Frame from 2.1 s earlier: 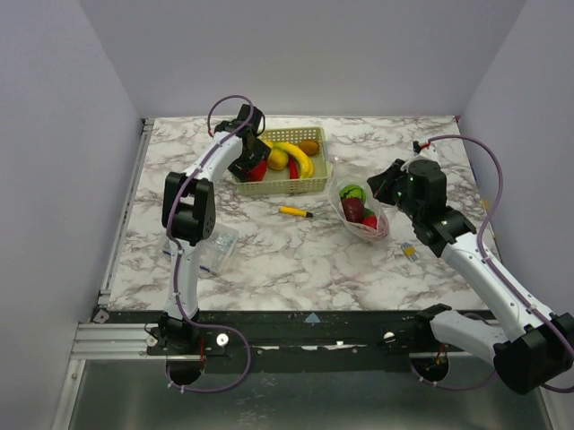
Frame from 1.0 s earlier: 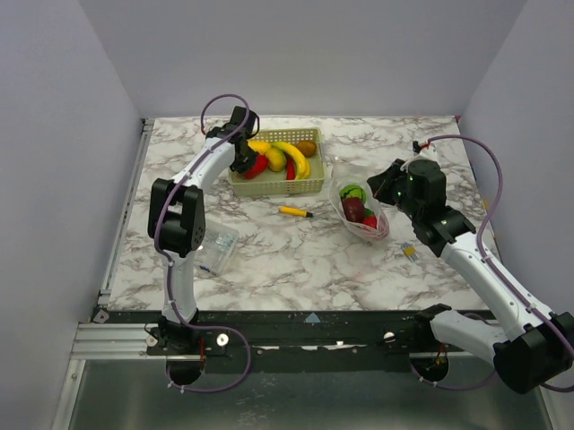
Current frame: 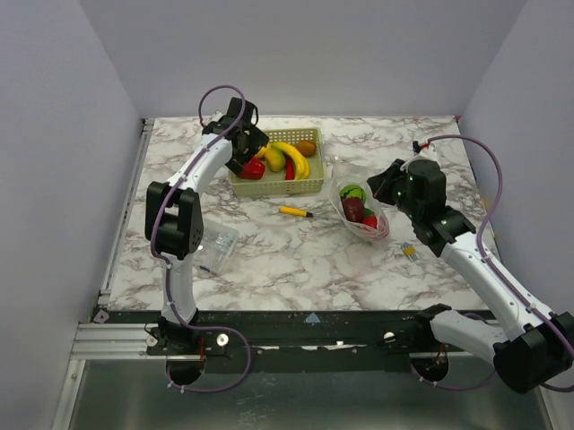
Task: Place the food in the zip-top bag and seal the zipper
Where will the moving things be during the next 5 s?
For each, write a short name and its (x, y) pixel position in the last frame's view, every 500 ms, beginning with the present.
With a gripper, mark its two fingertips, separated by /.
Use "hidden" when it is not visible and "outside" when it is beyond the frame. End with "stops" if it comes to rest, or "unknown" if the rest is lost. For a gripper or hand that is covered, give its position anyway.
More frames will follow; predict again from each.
red bell pepper: (251, 168) (250, 171) (245, 173) (245, 173) (250, 166) (279, 159) (344, 183) (351, 200) (352, 204) (353, 213) (354, 219)
robot's left gripper: (245, 168)/(262, 147) (243, 180)/(254, 156) (244, 183)/(250, 162) (244, 180)/(249, 165) (249, 172)/(256, 157) (278, 172)/(288, 159) (337, 191)/(346, 191) (341, 204)/(354, 202) (341, 209)/(361, 203) (323, 186)/(346, 191) (284, 165)/(301, 157)

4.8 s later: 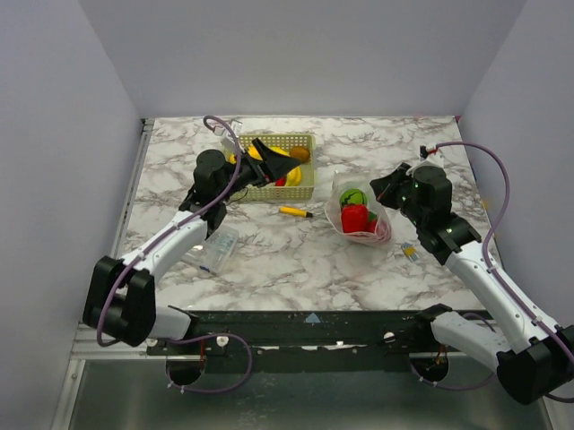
yellow banana bunch: (288, 165) (288, 165) (288, 165) (288, 165) (288, 165) (288, 165) (288, 165) (288, 163) (291, 146) (313, 185) (337, 223)
robot's left gripper: (285, 165)/(301, 160) (280, 156)/(298, 148) (277, 174)/(298, 169) (282, 176)/(299, 172) (287, 176)/(298, 173) (286, 165)/(300, 161) (285, 176)/(299, 171) (289, 174)/(296, 170) (291, 152)/(299, 148) (306, 190)/(313, 189) (327, 252)/(332, 251)

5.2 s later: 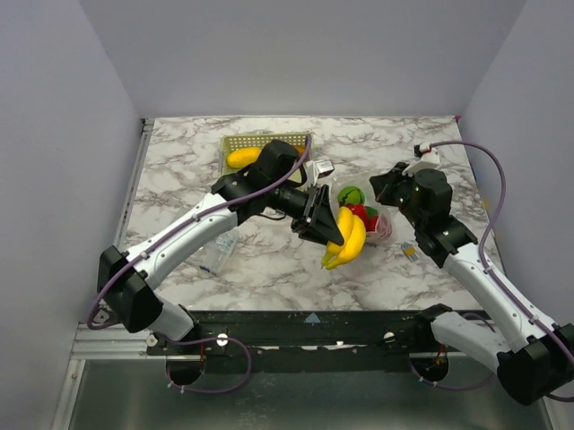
yellow banana bunch: (347, 237) (363, 223) (361, 212) (364, 205) stops
robot's left gripper: (338, 245)/(344, 242) (355, 227)/(362, 222) (355, 213)/(362, 208) (358, 206)/(366, 198) (358, 204)/(372, 191) (314, 197)/(338, 197) (257, 172)/(284, 163) (263, 173)/(286, 161) (255, 171)/(273, 156) (261, 171)/(276, 156) (263, 170)/(273, 160)

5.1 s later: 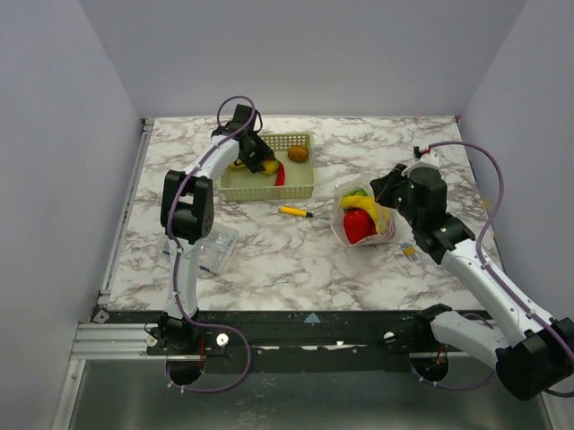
red bell pepper: (357, 226) (354, 225) (351, 225) (349, 227) (348, 228) (351, 226) (353, 224) (351, 224) (353, 226) (355, 228) (349, 236)
yellow banana bunch: (365, 208) (362, 207) (361, 208) (362, 209) (363, 210) (364, 209) (362, 208) (361, 208) (362, 209) (365, 213) (361, 223)
yellow-green mango: (268, 165) (275, 153) (294, 159) (329, 191) (348, 204) (353, 218) (349, 238) (347, 238) (349, 240) (353, 242) (352, 249)
clear zip-top bag with white dots: (362, 212) (360, 211) (357, 211) (356, 212) (356, 212) (358, 213) (359, 214) (357, 215) (359, 216) (361, 219) (356, 229)
round green vegetable: (357, 199) (355, 198) (353, 197) hidden hidden hidden hidden (345, 200) (349, 201) (352, 199) hidden
red strawberry with green top: (370, 228) hidden hidden (363, 228) (363, 228) (366, 227) (369, 227) (366, 228) (368, 229) (371, 232) (367, 243)
robot's left gripper: (264, 168)/(272, 160) (262, 163)/(271, 155) (296, 169)/(305, 164) (321, 194)/(330, 197) (343, 208)/(353, 211) (340, 202)/(358, 207) (321, 218)/(334, 224) (327, 234)/(331, 235) (331, 234)/(336, 235) (340, 240)/(340, 240) (343, 239)/(343, 239)

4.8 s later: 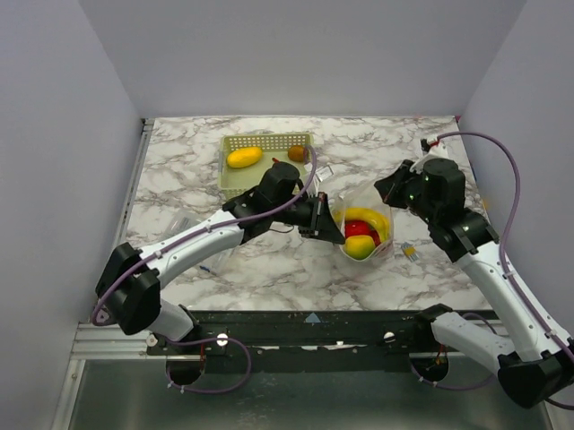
red bell pepper: (357, 232) (336, 243) (324, 237) (312, 237) (307, 238) (317, 228) (317, 221) (302, 236) (309, 229) stops
yellow banana bunch: (370, 219) (348, 229) (335, 223) (327, 224) (324, 226) (326, 215) (323, 206) (317, 223) (316, 216) (318, 221) (318, 222)
yellow-green mango: (360, 246) (340, 254) (345, 250) (337, 246) (324, 253) (332, 245) (339, 233) (326, 249) stops
clear zip-top bag with white dots: (364, 224) (343, 237) (335, 230) (323, 229) (315, 230) (320, 221) (325, 216) (309, 229) stops
dark red fruit: hidden hidden hidden hidden hidden hidden (312, 238) (295, 247) (299, 242) (295, 245) (295, 245)
red strawberry with green top: (374, 238) (356, 251) (343, 236) hidden hidden (335, 236) hidden hidden hidden hidden hidden
robot's left gripper: (346, 241)/(346, 241) (324, 244)/(324, 243) (326, 229)/(326, 229) (319, 220)/(319, 220) (315, 220)/(315, 220) (310, 222)/(310, 222) (310, 211)/(310, 211) stops
robot's right gripper: (377, 183)/(377, 183) (359, 204)/(359, 204) (340, 200)/(340, 200) (321, 209)/(321, 209) (324, 212)/(324, 212) (331, 195)/(331, 195) (330, 187)/(330, 187) (317, 208)/(317, 208) (313, 209)/(315, 209) (309, 210)/(324, 204) (313, 221)/(337, 213)

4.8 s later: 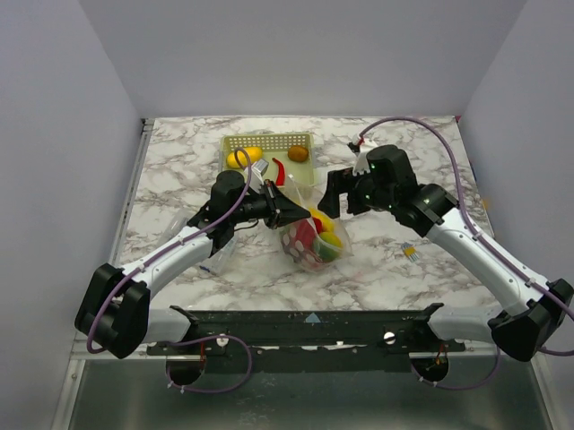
yellow banana bunch: (318, 221) (318, 222) (313, 219) (305, 212) (299, 211) (294, 221) (296, 223) (298, 224) (301, 223) (300, 222) (296, 222)
yellow-green mango: (327, 246) (327, 247) (328, 246) (338, 237) (346, 232) (343, 237) (341, 241) (339, 244) (338, 245) (336, 245) (332, 244)
red strawberry with green top: hidden hidden hidden hidden (336, 248) (335, 254) (329, 256) (324, 258) (323, 257) (323, 257) hidden
robot's left gripper: (311, 214)/(311, 214) (309, 215)/(309, 215) (309, 213)/(310, 213) (276, 207)/(287, 210) (263, 202)/(280, 216) (281, 199)/(286, 218) (286, 213)/(286, 213) (287, 212)/(287, 212) (288, 210)/(288, 210) (286, 209)/(286, 209) (284, 207)/(284, 207)
robot's right gripper: (318, 207)/(345, 199) (300, 227)/(322, 217) (308, 225)/(319, 218) (319, 212)/(319, 212) (323, 212)/(323, 212) (319, 221)/(319, 221) (314, 222)/(320, 213) (282, 208)/(293, 192) (272, 204)/(275, 198) (275, 199)/(275, 199) (284, 202)/(284, 202)

